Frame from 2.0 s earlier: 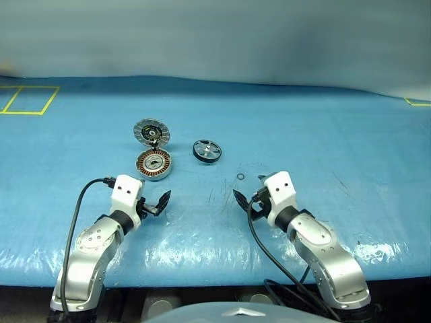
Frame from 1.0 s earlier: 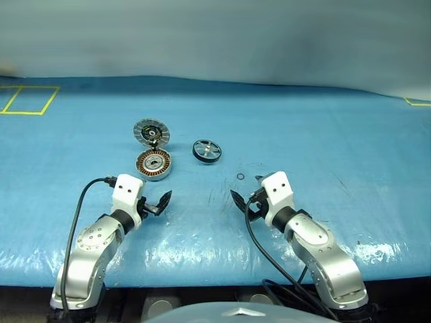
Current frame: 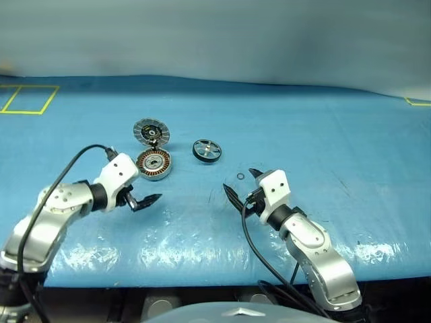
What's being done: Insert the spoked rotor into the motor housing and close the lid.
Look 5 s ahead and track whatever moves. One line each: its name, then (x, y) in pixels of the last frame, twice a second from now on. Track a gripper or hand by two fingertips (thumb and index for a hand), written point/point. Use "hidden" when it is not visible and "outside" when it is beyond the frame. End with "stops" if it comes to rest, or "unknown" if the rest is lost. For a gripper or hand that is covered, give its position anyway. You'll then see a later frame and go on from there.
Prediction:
motor housing with copper coils: (154, 165) (154, 165) (154, 165) (154, 165) (154, 165) (154, 165) (154, 165) (154, 165) (155, 170) (161, 183) (166, 196)
round silver motor lid: (151, 133) (151, 133) (151, 133) (151, 133) (151, 133) (151, 133) (151, 133) (151, 133) (153, 137) (156, 148) (163, 158)
left gripper: (139, 172)/(162, 194) (144, 164)/(152, 189) (146, 159)/(148, 185) (147, 157)/(146, 182) (151, 157)/(146, 182) (154, 161)/(149, 187) (155, 162)/(150, 187) (155, 163)/(151, 188) (156, 168)/(153, 186) (162, 181)/(159, 199) (167, 192)/(164, 212)
right gripper: (223, 184)/(249, 169) (218, 190)/(243, 173) (217, 191)/(243, 175) (217, 190)/(242, 174) (214, 194)/(238, 176) (212, 199)/(235, 180) (212, 199)/(235, 181) (212, 199)/(236, 182) (210, 196)/(235, 179) stops

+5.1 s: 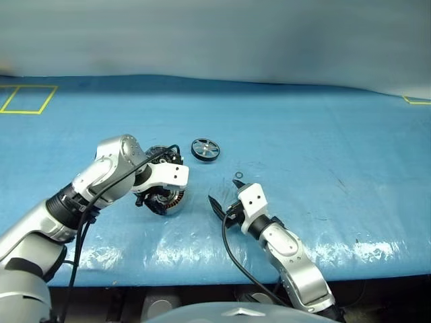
motor housing with copper coils: (167, 197) (169, 192) (169, 192) (169, 192) (169, 192) (169, 192) (162, 171) (158, 155) (159, 152) stops
round silver motor lid: (164, 159) (170, 159) (170, 159) (170, 159) (170, 159) (170, 159) (163, 138) (157, 123) stops
left gripper: (168, 194)/(165, 214) (170, 188)/(166, 219) (176, 181)/(172, 218) (185, 180)/(195, 208) (177, 188)/(201, 206) (166, 195)/(194, 205) (150, 205)/(179, 210) (139, 194)/(168, 200) (133, 167)/(162, 177) (145, 145)/(164, 165) (160, 134)/(166, 159)
right gripper: (208, 195)/(232, 180) (208, 196)/(233, 181) (207, 195)/(230, 180) (216, 188)/(238, 176) (223, 180)/(243, 171) (225, 177)/(238, 172) (230, 184)/(236, 180) (227, 188)/(233, 184) (220, 188)/(227, 184) stops
human hand: outside outside outside outside outside (172, 159)/(174, 147) (164, 133)/(165, 123) outside outside outside outside

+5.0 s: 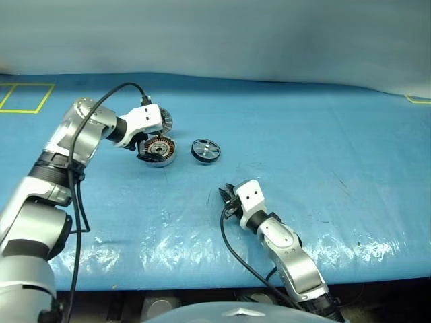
motor housing with copper coils: (160, 151) (160, 151) (160, 151) (160, 151) (160, 152) (160, 158) (160, 183) (168, 199) (172, 201) stops
round silver motor lid: (156, 121) (156, 121) (156, 121) (156, 121) (156, 121) (154, 126) (154, 148) (162, 160) (172, 166) stops
left gripper: (160, 134)/(166, 159) (157, 143)/(158, 169) (156, 153)/(152, 178) (156, 148)/(155, 171) (160, 150)/(160, 170) (160, 157)/(159, 173) (160, 181)/(157, 200) (168, 196)/(166, 216) (183, 189)/(176, 223) (176, 187)/(185, 213) (157, 191)/(187, 207)
right gripper: (219, 188)/(226, 184) (224, 188)/(241, 180) (218, 184)/(234, 172) (209, 191)/(225, 178) (206, 192)/(222, 180) (207, 188)/(224, 176) (204, 188)/(220, 177) (202, 188)/(218, 176) (205, 188)/(221, 177) (214, 190)/(231, 181) (221, 192)/(239, 185)

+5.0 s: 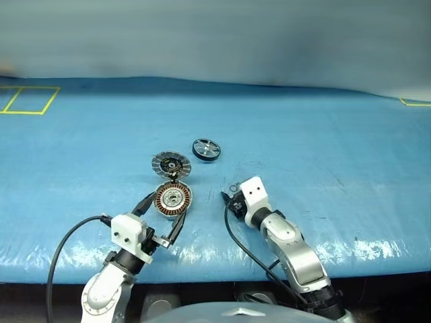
motor housing with copper coils: (172, 201) (172, 201) (172, 201) (172, 201) (172, 201) (172, 201) (172, 201) (172, 201) (175, 200) (183, 198) (183, 198)
small dark ring washer: (233, 190) (231, 188) (204, 188) (172, 201) (172, 201) (172, 201) (172, 200) (173, 200) (176, 199) (183, 196) (183, 196)
left gripper: (157, 191)/(187, 207) (139, 212)/(169, 218) (148, 207)/(178, 216) (151, 205)/(181, 216) (151, 205)/(181, 216) (151, 205)/(181, 216) (151, 204)/(183, 216) (152, 204)/(184, 215) (155, 205)/(187, 216) (161, 206)/(192, 218) (144, 199)/(176, 210)
right gripper: (221, 192)/(239, 185) (226, 188)/(234, 184) (201, 191)/(207, 184) (172, 201)/(175, 198) (167, 201)/(172, 197) (164, 202)/(172, 198) (167, 201)/(173, 197) (169, 201)/(174, 197) (171, 200)/(174, 196) (178, 192)/(180, 189) (208, 172)/(211, 169)

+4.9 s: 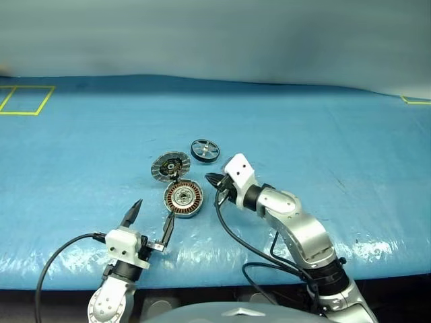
spoked rotor with black rim: (206, 151) (206, 151) (206, 151) (204, 152) (205, 155) (213, 163) (204, 178) (194, 186) (182, 196) stops
left gripper: (142, 199)/(174, 210) (154, 198)/(184, 212) (164, 197)/(195, 212) (162, 199)/(193, 213) (164, 202)/(195, 215) (164, 203)/(194, 216) (162, 204)/(193, 216) (163, 203)/(194, 216) (164, 203)/(195, 215) (163, 203)/(194, 216) (161, 203)/(191, 216)
right gripper: (205, 176)/(207, 174) (221, 153)/(225, 149) (211, 157)/(216, 150) (209, 158)/(212, 153) (209, 159)/(212, 155) (218, 168)/(221, 164) (209, 182)/(212, 178) (200, 191)/(202, 187) (193, 199)/(195, 191) (186, 194)/(189, 189) (182, 196)/(185, 192)

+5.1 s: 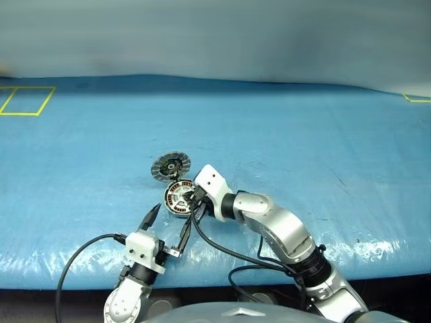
round silver motor lid: (170, 166) (170, 166) (170, 166) (172, 169) (177, 178) (182, 196) stops
left gripper: (160, 203)/(191, 216) (121, 213)/(141, 219) (114, 163)/(116, 165) (154, 148)/(156, 151) (186, 165)/(187, 168) (192, 179)/(192, 182) (175, 172)/(176, 175) (164, 197)/(167, 199) (163, 213)/(166, 215) stops
right gripper: (182, 196)/(185, 193) (196, 202)/(197, 199) (207, 212)/(209, 209) (212, 210)/(214, 207) (216, 210)/(218, 207) (217, 202)/(219, 200) (210, 186)/(215, 180) (180, 191)/(198, 172) (166, 202)/(187, 180) (168, 201)/(187, 180) (169, 199)/(187, 180)

